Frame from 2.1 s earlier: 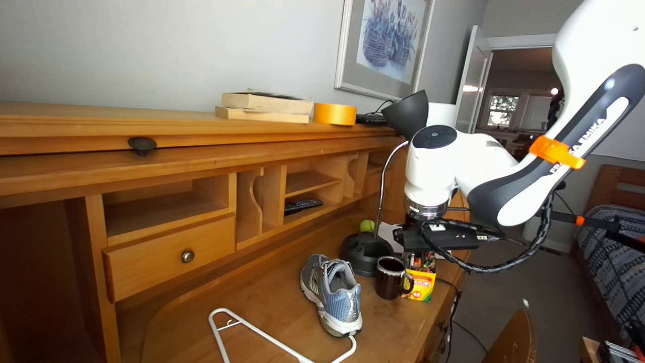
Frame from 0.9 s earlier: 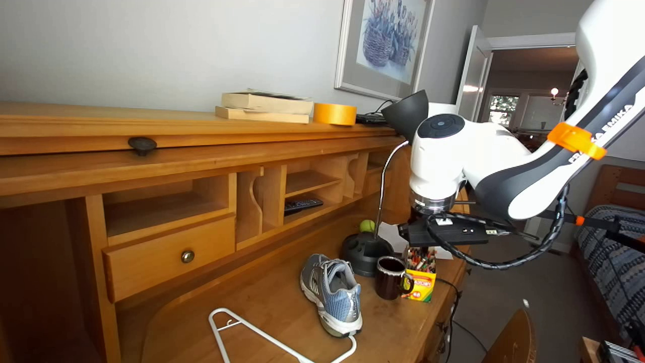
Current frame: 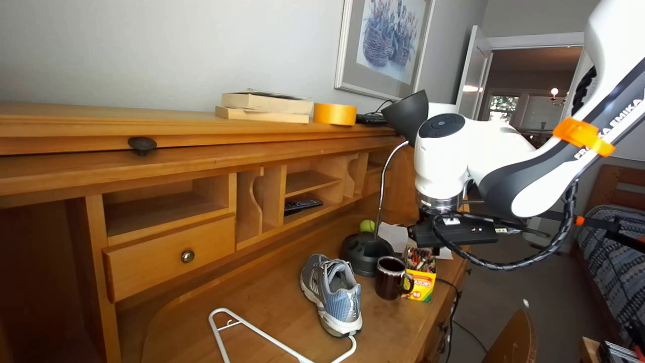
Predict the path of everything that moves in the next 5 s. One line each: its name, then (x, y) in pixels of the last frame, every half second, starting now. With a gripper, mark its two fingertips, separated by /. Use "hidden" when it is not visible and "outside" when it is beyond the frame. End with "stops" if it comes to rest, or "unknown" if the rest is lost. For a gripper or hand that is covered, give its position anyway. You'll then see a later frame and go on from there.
gripper: (435, 251)/(435, 251) (435, 252)/(435, 252) (431, 252)/(431, 252) (428, 254)/(428, 255) (424, 256)/(424, 256) (425, 263)/(424, 263) (419, 258)/(418, 258) (414, 255)/(414, 255) (413, 251)/(413, 251) (420, 256)/(419, 256) (424, 255)/(423, 255)

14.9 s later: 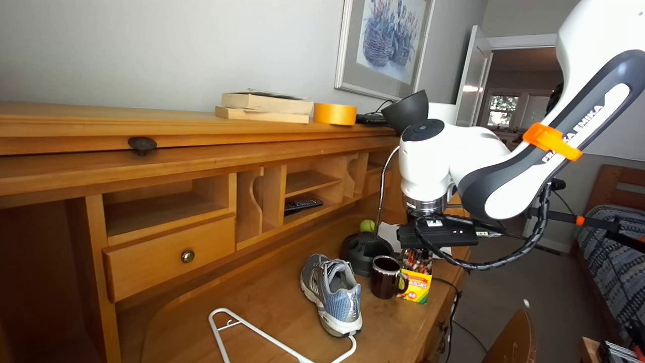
gripper: (425, 255)/(424, 255) (424, 255)/(423, 255) (420, 257)/(420, 257) (420, 261)/(420, 261) (418, 261)/(418, 261) (424, 259)/(409, 260) (413, 252)/(413, 252) (413, 253)/(412, 253) (416, 258)/(415, 258) stops

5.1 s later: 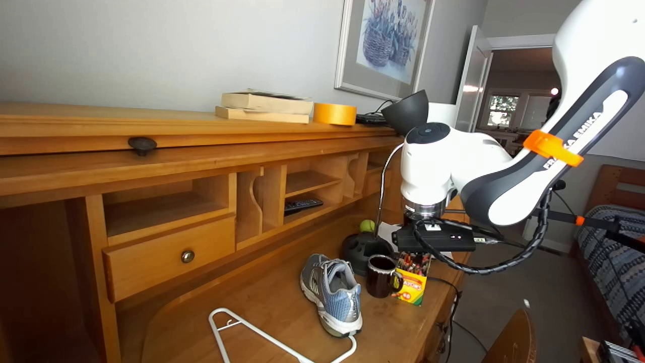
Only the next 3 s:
gripper: (418, 259)/(417, 259) (419, 260)/(419, 260) (418, 259)/(418, 259) (415, 257)/(415, 257) (408, 251)/(408, 251) (417, 240)/(398, 243) (435, 232)/(404, 242)

